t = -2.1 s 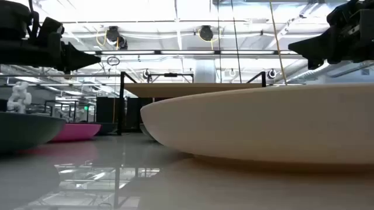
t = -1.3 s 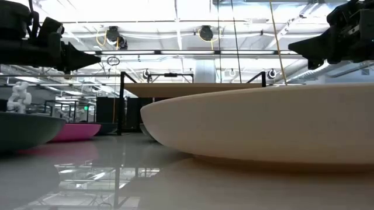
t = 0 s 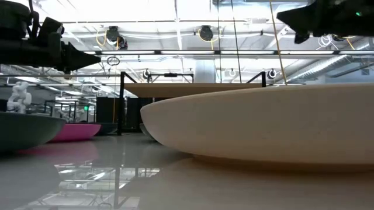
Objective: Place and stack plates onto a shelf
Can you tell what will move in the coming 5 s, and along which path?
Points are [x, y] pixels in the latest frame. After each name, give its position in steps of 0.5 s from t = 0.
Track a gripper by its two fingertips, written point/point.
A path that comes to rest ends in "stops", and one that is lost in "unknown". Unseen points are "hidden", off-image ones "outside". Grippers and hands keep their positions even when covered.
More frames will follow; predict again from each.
robot's right gripper: [276, 15]/[276, 15] [248, 68]/[247, 68] [249, 92]/[248, 96] [231, 118]/[234, 120] [235, 124]/[238, 125] [238, 126]/[238, 126] [225, 109]/[225, 109] [244, 31]/[244, 31] [284, 93]/[273, 93] [297, 134]/[281, 125] [286, 132]/[285, 131]

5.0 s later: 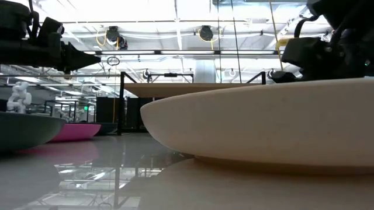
gray-green plate: hidden [226, 47] [223, 25] [214, 68] [221, 79] stops
robot's left gripper: [101, 60]/[101, 60] [101, 60]/[101, 60] [101, 60]/[101, 60] [101, 60]/[101, 60] [101, 60]/[101, 60] [101, 60]/[101, 60] [101, 60]/[101, 60] [101, 61]/[101, 60] [100, 44]/[100, 43] [91, 22]/[91, 22] [81, 9]/[81, 9]
robot's right gripper: [286, 132]/[285, 131] [247, 33]/[247, 33] [222, 18]/[222, 18] [212, 62]/[212, 62] [212, 74]/[212, 74] [209, 42]/[209, 42] outside outside outside outside outside

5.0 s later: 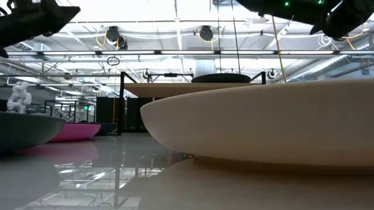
robot's left gripper: [81, 9]/[81, 9] [85, 19]/[86, 19] outside [92, 20]/[92, 19] [98, 41]/[99, 41] [95, 79]/[96, 79] [101, 90]/[101, 90] [93, 114]/[97, 114] [91, 121]/[94, 122] [89, 121]/[92, 124] [84, 135]/[86, 137]
robot's right gripper: outside [236, 3]/[238, 3] [243, 21]/[245, 22] [229, 23]/[230, 24] [229, 21]/[230, 23] [230, 9]/[230, 12] [230, 2]/[229, 5] [229, 2]/[229, 4] outside [229, 1]/[229, 2] [228, 11]/[228, 13]

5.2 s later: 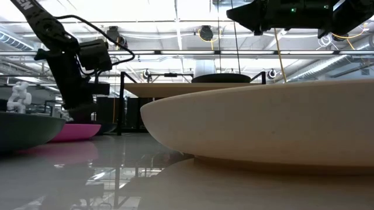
dark teal plate: [84, 128] [90, 99] [130, 62] [183, 55] [215, 71] [219, 71] [220, 74] stops
robot's left gripper: [88, 132]/[89, 133] [96, 95]/[96, 95] [142, 47]/[142, 47] [193, 57]/[193, 57] [210, 71]/[210, 72] [213, 62]/[212, 68] [189, 7]/[192, 8] [148, 0]/outside [134, 33]/[135, 25] [133, 35]/[133, 27] [133, 35]/[132, 25]
robot's right gripper: [228, 12]/[228, 14] outside/[230, 0] outside outside outside outside outside outside [259, 53]/[258, 55] [274, 92]/[275, 92] [291, 117]/[292, 116]

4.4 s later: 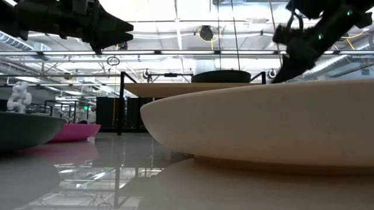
dark teal plate: hidden hidden hidden hidden hidden [244, 36] [232, 52] [220, 68] [221, 72] stops
robot's left gripper: [133, 36]/[133, 27] [133, 35]/[132, 25] [133, 35]/[132, 26] [133, 35]/[132, 26] [133, 35]/[132, 27] [133, 35]/[132, 27] [132, 40]/[131, 32] [132, 42]/[131, 35] [131, 46]/[131, 38] [102, 69]/[90, 58] [60, 138]/[32, 130]
robot's right gripper: [271, 83]/[271, 84] [288, 114]/[289, 112] [302, 131]/[303, 129] [292, 123]/[292, 123] [275, 79]/[275, 79] [235, 16]/[235, 16] [201, 51]/[201, 51] [207, 63]/[208, 62] [205, 49]/[209, 47] outside outside

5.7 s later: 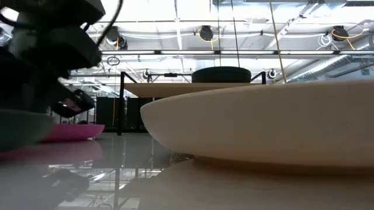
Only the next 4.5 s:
gray-green plate: [18, 128] [86, 60] [181, 29] [210, 23] [220, 40] [221, 65] [221, 71] stops
robot's left gripper: [25, 138]/[23, 137] [109, 62]/[109, 61] [176, 37]/[176, 37] [189, 26]/[189, 26] [200, 51]/[201, 50] [196, 55]/[199, 51] [188, 2]/outside outside outside outside
robot's right gripper: outside outside outside outside outside outside outside [270, 0]/[266, 10] [277, 19]/[273, 29] [306, 60]/[303, 64]

